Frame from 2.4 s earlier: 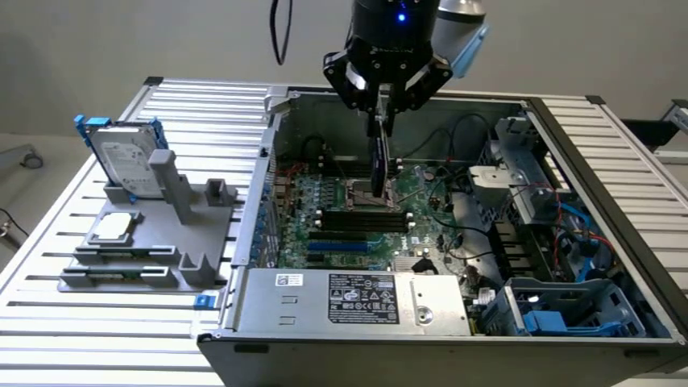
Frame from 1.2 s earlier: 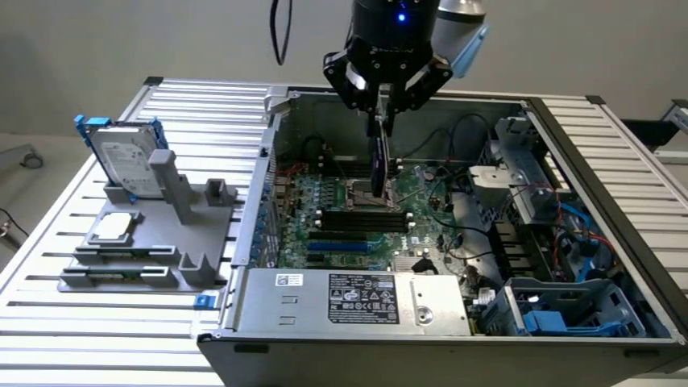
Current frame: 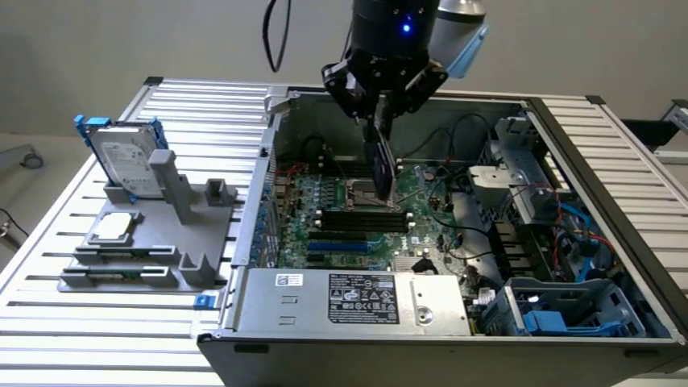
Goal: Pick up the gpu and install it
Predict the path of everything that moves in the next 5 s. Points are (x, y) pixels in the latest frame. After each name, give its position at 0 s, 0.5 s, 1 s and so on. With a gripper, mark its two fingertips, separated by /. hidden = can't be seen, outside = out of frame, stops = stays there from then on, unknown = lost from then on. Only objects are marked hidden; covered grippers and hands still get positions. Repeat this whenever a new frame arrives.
graphics card: (377, 152) (376, 152) (375, 152) (373, 152) (371, 152) (368, 152) (367, 152) stops
gripper: (380, 135)/(367, 136) (378, 137)/(366, 139) (376, 138)/(364, 141) (375, 140)/(363, 143) (373, 141)/(362, 145) (371, 141)/(361, 146) stops

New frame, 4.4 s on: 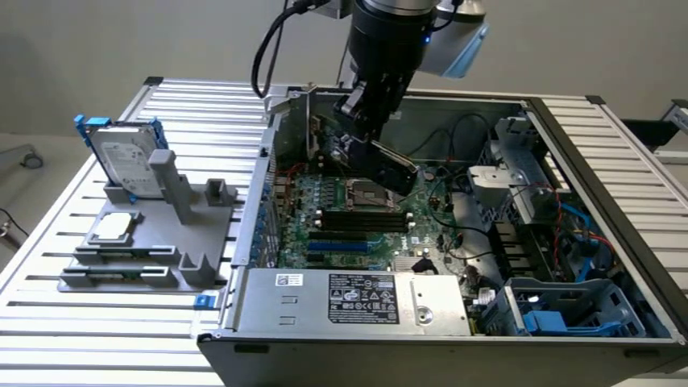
graphics card: (364, 152) (363, 152) (362, 153) (361, 154) (360, 155) (359, 157) (358, 160) (358, 164) (357, 167) (356, 171) (355, 178)
gripper: (367, 143)/(360, 150) (368, 143)/(362, 150) (367, 144)/(362, 151) (367, 145)/(363, 153) (366, 146)/(363, 154) (365, 148)/(363, 156) (363, 149)/(363, 158) (363, 152)/(362, 161) (361, 155)/(361, 165) (360, 159)/(361, 168) (360, 166)/(361, 176)

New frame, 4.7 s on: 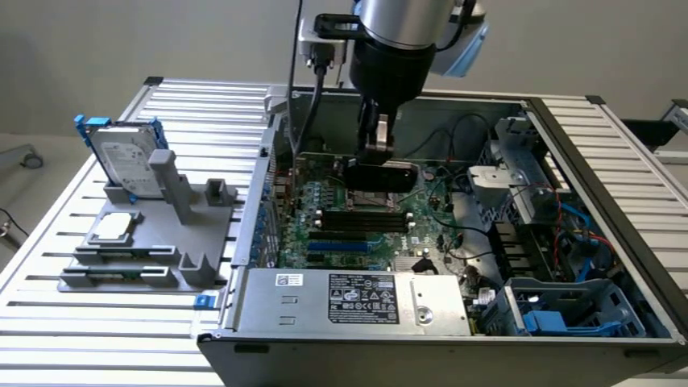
graphics card: (356, 173) (355, 181) (354, 189) (351, 195) (347, 200) (343, 206) (340, 211) (339, 214) (338, 217) stops
gripper: (360, 161)/(361, 171) (360, 169)/(361, 179) (359, 178)/(360, 188) (358, 187)/(359, 197) (355, 192)/(356, 202) (351, 195)/(352, 205) (344, 199)/(345, 209) (345, 201)/(345, 212) (345, 206)/(345, 216) stops

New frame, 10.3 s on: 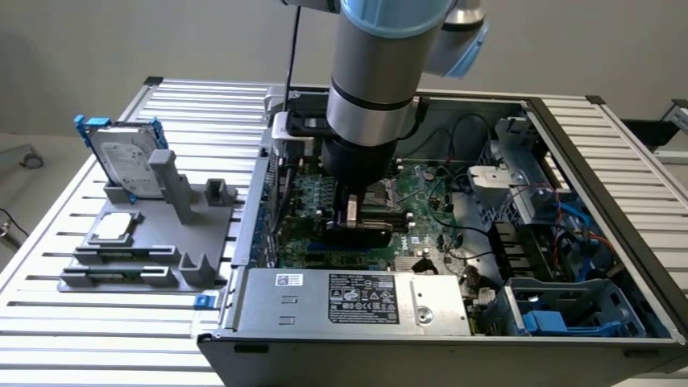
gripper: (339, 222)/(339, 232) (338, 222)/(339, 232) (338, 223)/(338, 233) (338, 223)/(338, 233) (338, 222)/(338, 232) (338, 222)/(338, 232) (338, 222)/(338, 232) (338, 221)/(338, 233) (338, 216)/(338, 230) (339, 206)/(339, 221) (339, 206)/(339, 215)

